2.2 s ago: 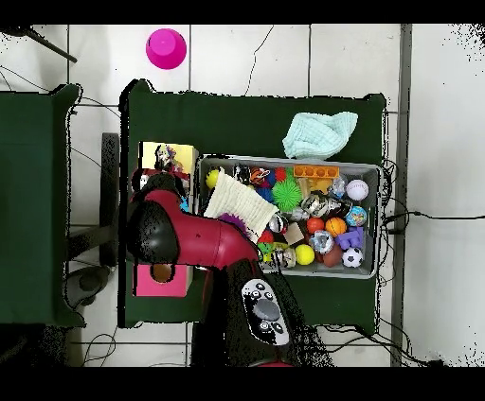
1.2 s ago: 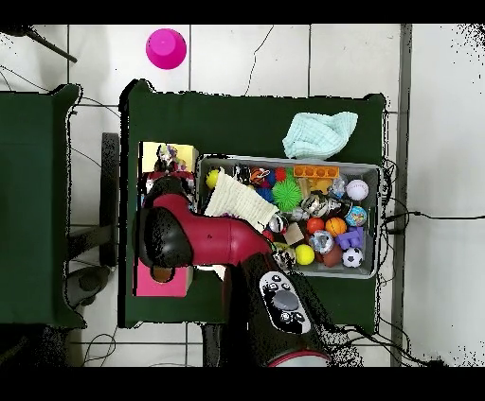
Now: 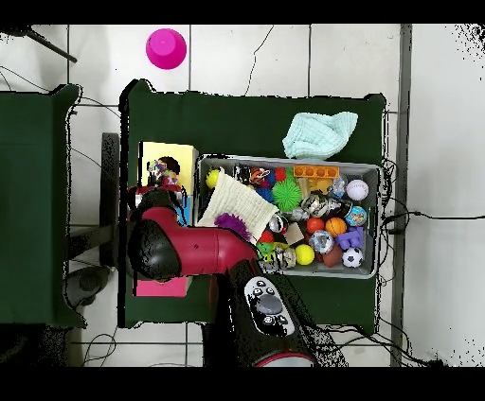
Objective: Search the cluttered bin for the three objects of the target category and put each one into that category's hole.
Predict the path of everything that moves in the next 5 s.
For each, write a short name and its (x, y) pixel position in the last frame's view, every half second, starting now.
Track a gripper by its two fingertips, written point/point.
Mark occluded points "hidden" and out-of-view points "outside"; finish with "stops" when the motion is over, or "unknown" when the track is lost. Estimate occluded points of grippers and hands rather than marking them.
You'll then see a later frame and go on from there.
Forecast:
gripper: (159, 175)/(159, 175) (159, 174)/(159, 174) (156, 170)/(156, 170) (155, 168)/(155, 168) (157, 166)/(157, 166) (158, 167)/(158, 167) (151, 166)/(169, 165) (152, 165)/(169, 165) (148, 161)/(166, 159) (155, 157)/(155, 157) (156, 158)/(156, 158)

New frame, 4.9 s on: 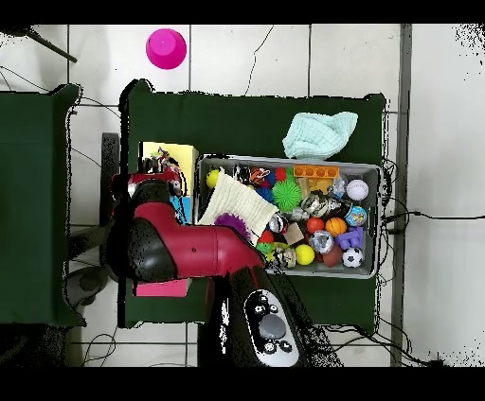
gripper: (156, 158)/(156, 158) (160, 165)/(160, 165) (171, 165)/(171, 165) (179, 162)/(179, 162) (183, 162)/(183, 162) (164, 167)/(164, 167) (129, 171)/(129, 171) (141, 168)/(141, 168) (162, 161)/(162, 161) (164, 161)/(164, 161) (165, 167)/(165, 167)

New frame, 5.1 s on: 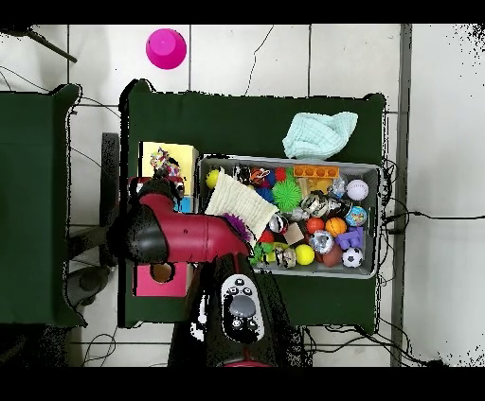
gripper: (166, 169)/(166, 169) (166, 170)/(166, 170) (162, 169)/(162, 169) (157, 163)/(157, 163) (163, 165)/(163, 165) (174, 164)/(174, 164) (172, 165)/(172, 165) (172, 166)/(172, 166) (169, 169)/(169, 169) (164, 167)/(164, 167) (165, 157)/(165, 157)

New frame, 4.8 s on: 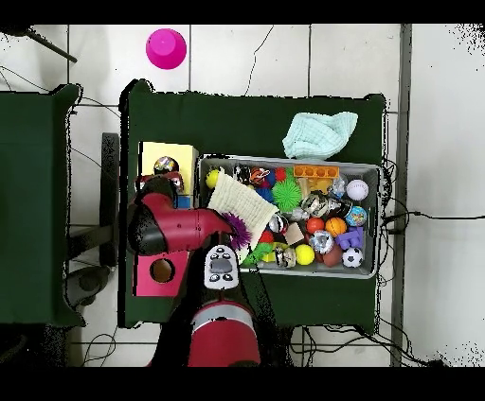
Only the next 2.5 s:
gripper: (166, 163)/(166, 163) (164, 157)/(164, 157) (164, 173)/(164, 173) (155, 177)/(155, 177) (155, 167)/(155, 167) (212, 145)/(212, 145)

